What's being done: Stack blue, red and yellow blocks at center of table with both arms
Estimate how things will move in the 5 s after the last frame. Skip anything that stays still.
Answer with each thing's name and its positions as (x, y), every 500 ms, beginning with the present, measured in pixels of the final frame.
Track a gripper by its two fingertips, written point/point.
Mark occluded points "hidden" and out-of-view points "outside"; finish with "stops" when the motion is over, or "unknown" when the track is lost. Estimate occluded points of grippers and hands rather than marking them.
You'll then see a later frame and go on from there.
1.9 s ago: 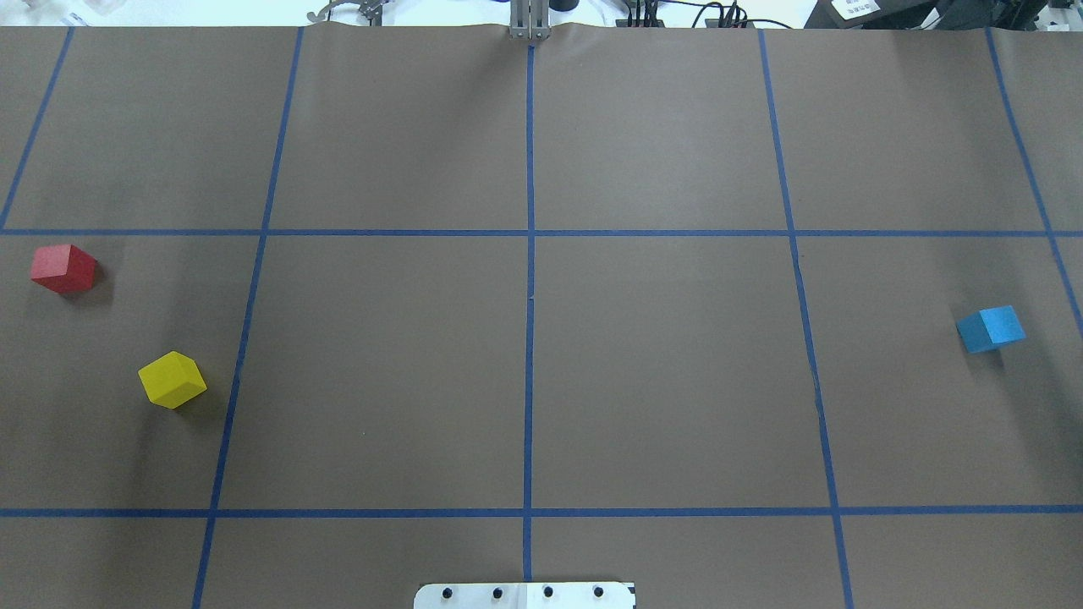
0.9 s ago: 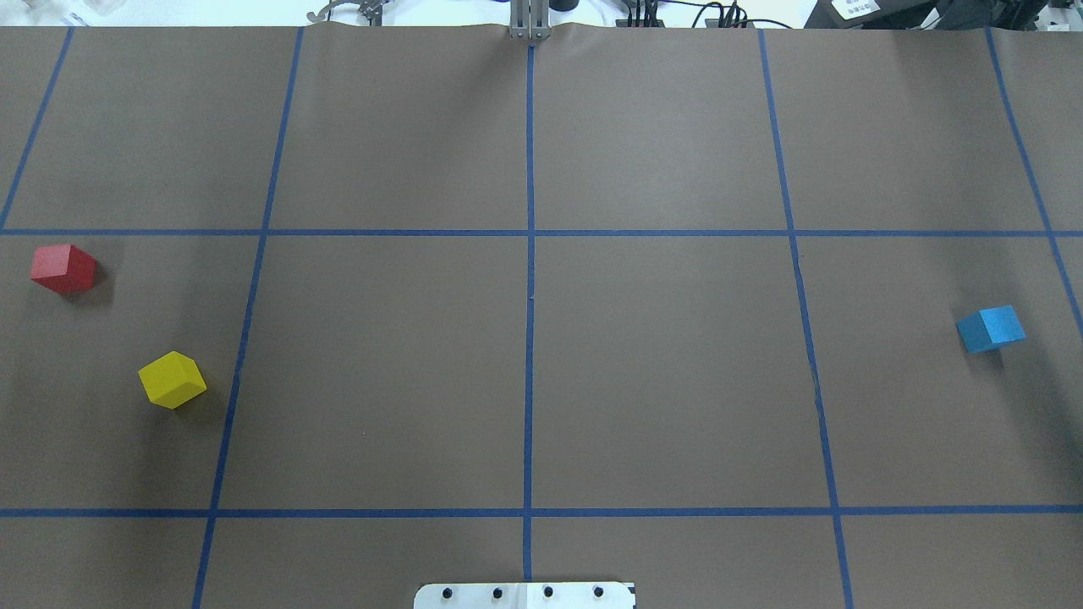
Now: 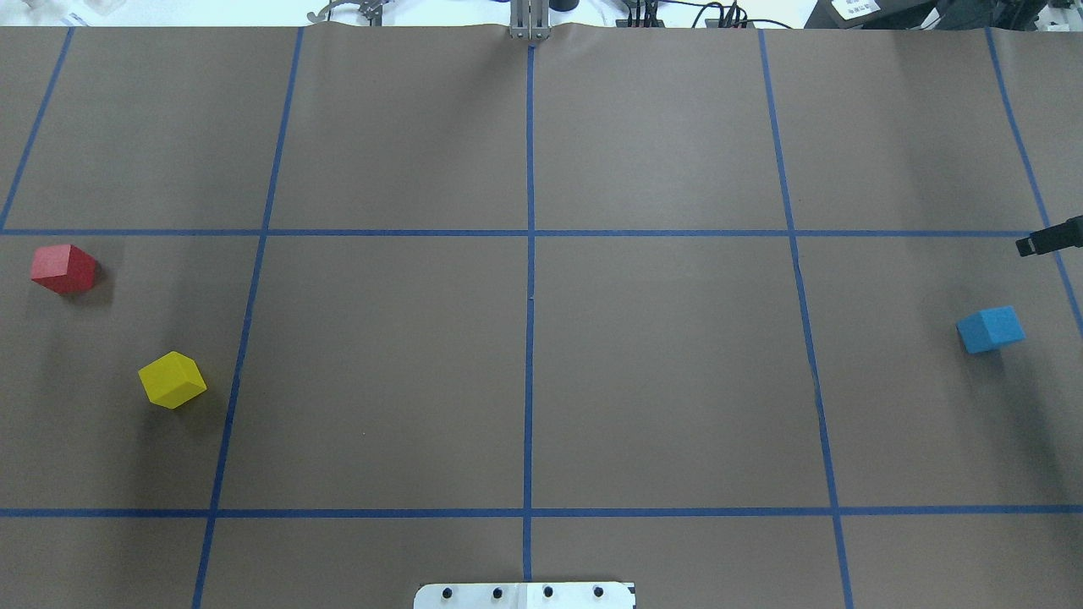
blue block: (990, 330) (990, 330) (990, 330) (990, 330) (988, 322) (890, 270) (711, 251) (575, 267) (530, 279) (530, 288) (530, 297)
robot's right gripper: (1022, 249)/(1079, 233) (991, 306)/(1048, 293) (982, 328)/(1038, 313) (974, 331)/(1026, 317) (976, 329)/(1008, 320) (873, 271)/(904, 262) (676, 252)/(711, 249) (534, 262)/(570, 264) (507, 285)/(542, 286) (504, 297)/(550, 298) (497, 237)/(563, 242)

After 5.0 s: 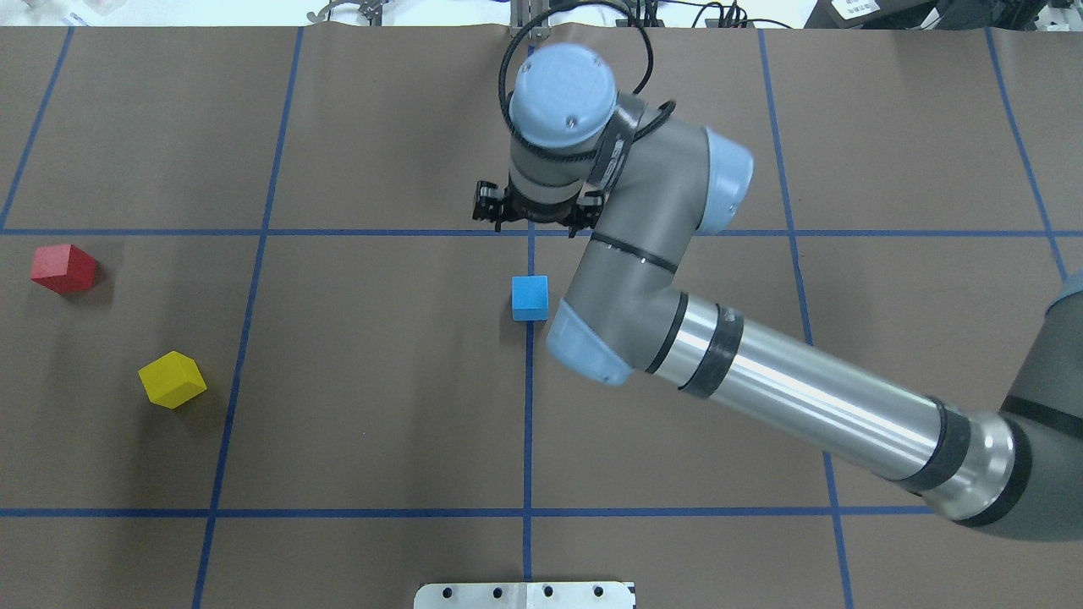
red block: (63, 269) (63, 269) (63, 269) (63, 269) (63, 269) (63, 269) (85, 252) (183, 212) (364, 230) (487, 240) (528, 272)
robot's left gripper: outside outside outside outside/(44, 233) (24, 253)/(86, 253) (35, 264)/(93, 264) (70, 251)/(105, 252) (170, 206)/(207, 206) (362, 227)/(400, 223) (478, 237)/(516, 231) (515, 273)/(552, 269)
robot's right gripper: (499, 231)/(566, 236) (612, 126)/(684, 129) (787, 125)/(853, 113) (904, 152)/(965, 131) (939, 177)/(999, 152) (941, 179)/(1001, 153) (942, 179)/(1002, 155) (949, 187)/(1010, 163) (994, 197)/(1059, 176) outside outside

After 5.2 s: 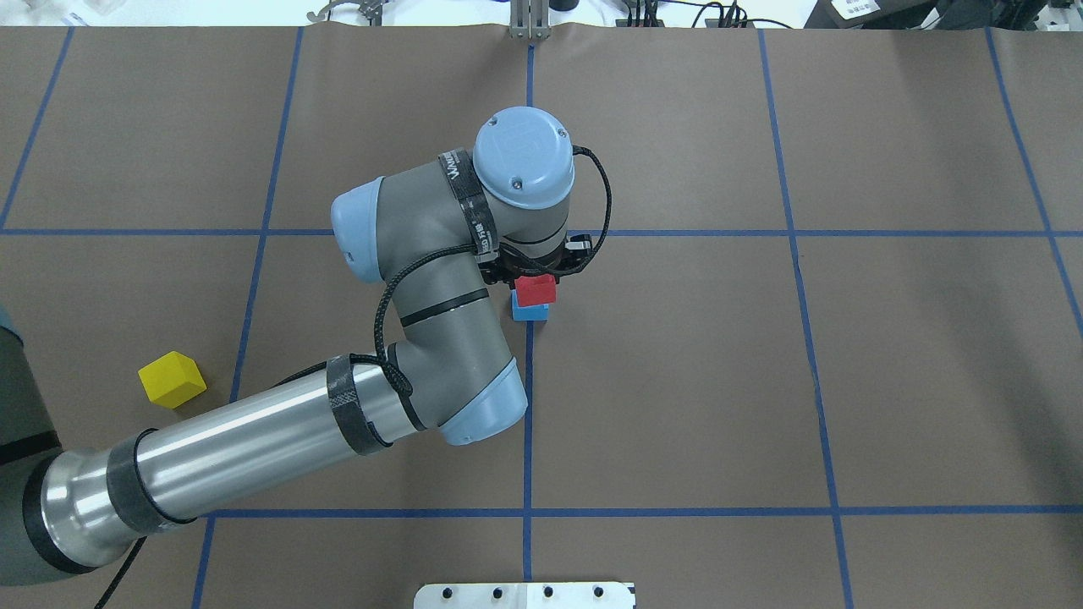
robot's left gripper: (515, 280)/(553, 276) (512, 281)/(549, 278) (510, 280)/(547, 278) (511, 282)/(548, 280) (512, 285)/(550, 283) (512, 286)/(555, 284) (511, 279)/(557, 277) (459, 256)/(527, 255) (301, 290)/(370, 302) (168, 332)/(241, 349) (138, 355)/(216, 342)

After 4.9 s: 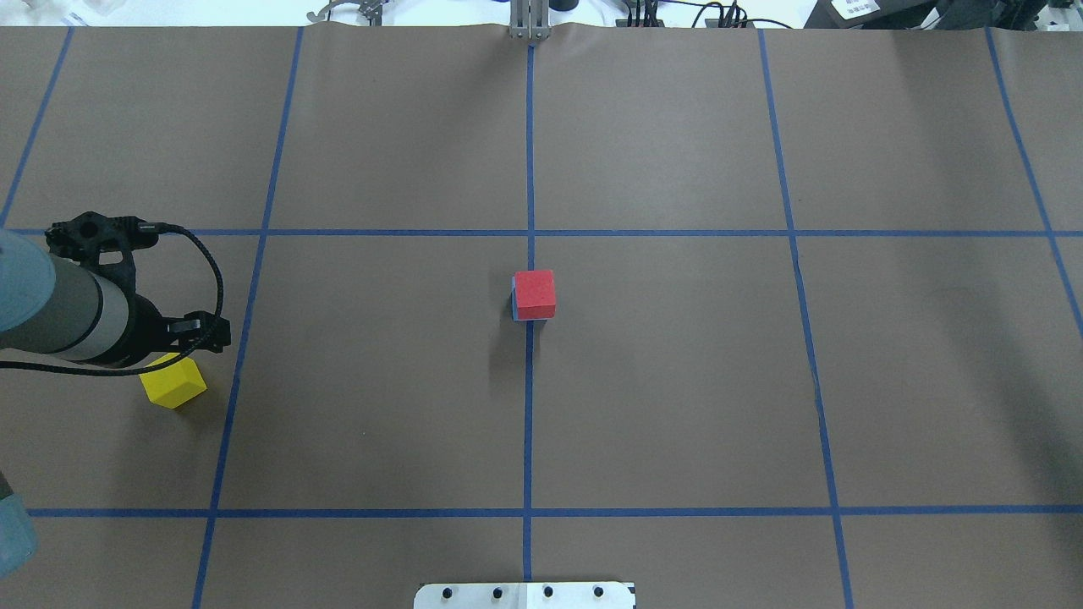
yellow block: (173, 379) (173, 379) (173, 379) (173, 379) (173, 379) (177, 366) (241, 319) (403, 245) (478, 245) (531, 250) (532, 266)
robot's left gripper: (139, 352)/(217, 343) (136, 361)/(209, 348) (133, 376)/(203, 365) (139, 376)/(208, 365) (140, 377)/(204, 367) (157, 375)/(198, 368) (224, 311)/(268, 304) (402, 229)/(444, 225) (502, 224)/(544, 222) (509, 251)/(550, 249) (511, 274)/(552, 272)

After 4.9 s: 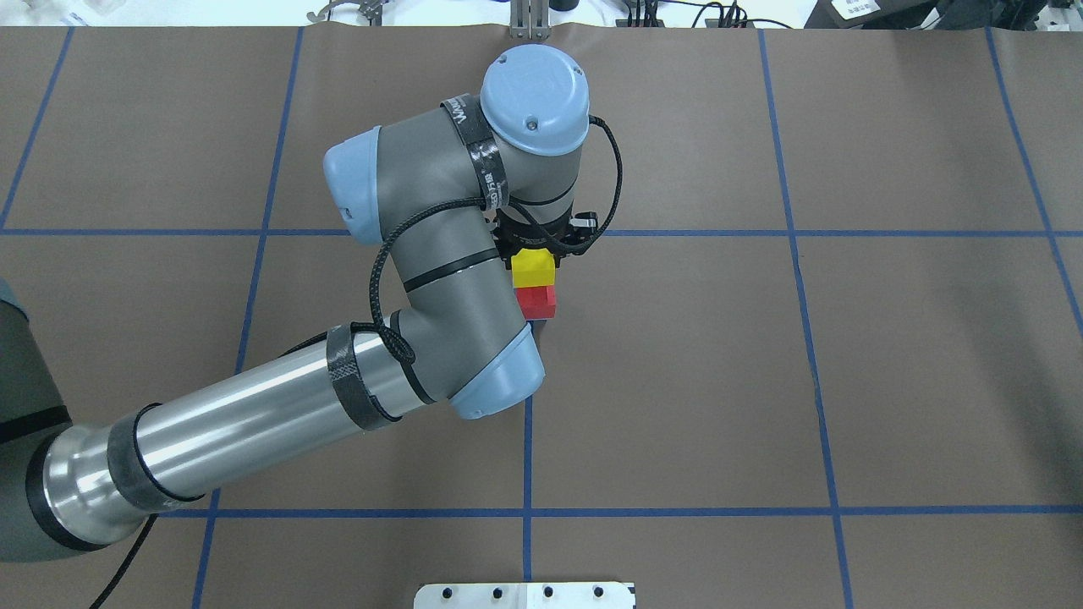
yellow block: (533, 262) (529, 279) (528, 289) (533, 286) stops
robot's left gripper: (513, 268)/(554, 267) (502, 286)/(543, 285) (507, 287)/(548, 286) (516, 284)/(557, 283) (513, 281)/(554, 281) (510, 281)/(550, 280) (508, 281)/(557, 279) (500, 276)/(569, 274) (471, 236)/(547, 231) (241, 198)/(322, 213) outside/(20, 180)

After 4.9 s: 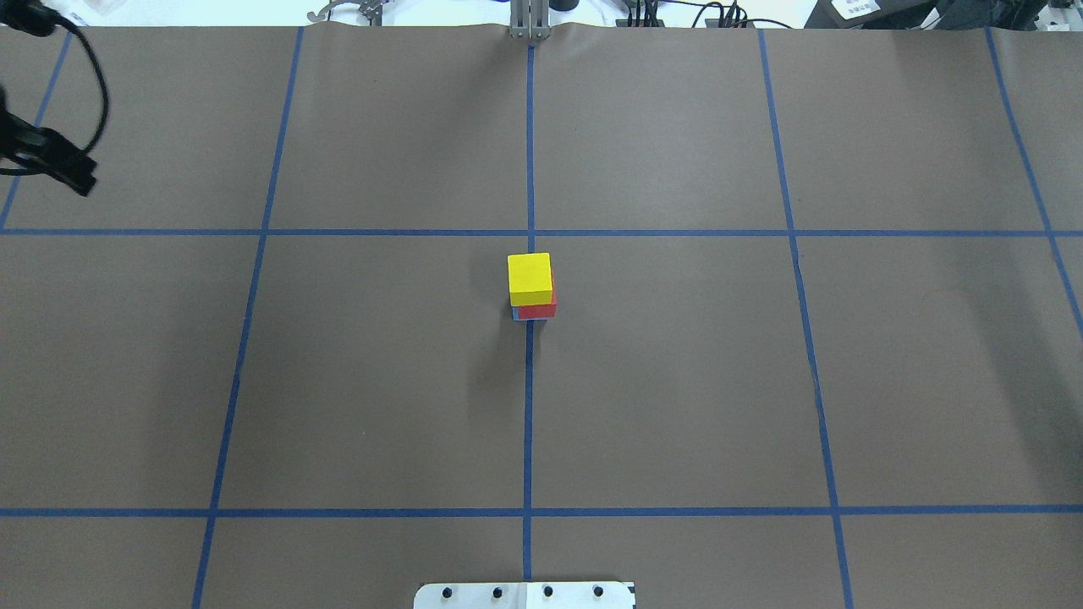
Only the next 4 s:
robot's left gripper: (7, 155)/(88, 187) outside outside outside outside stops

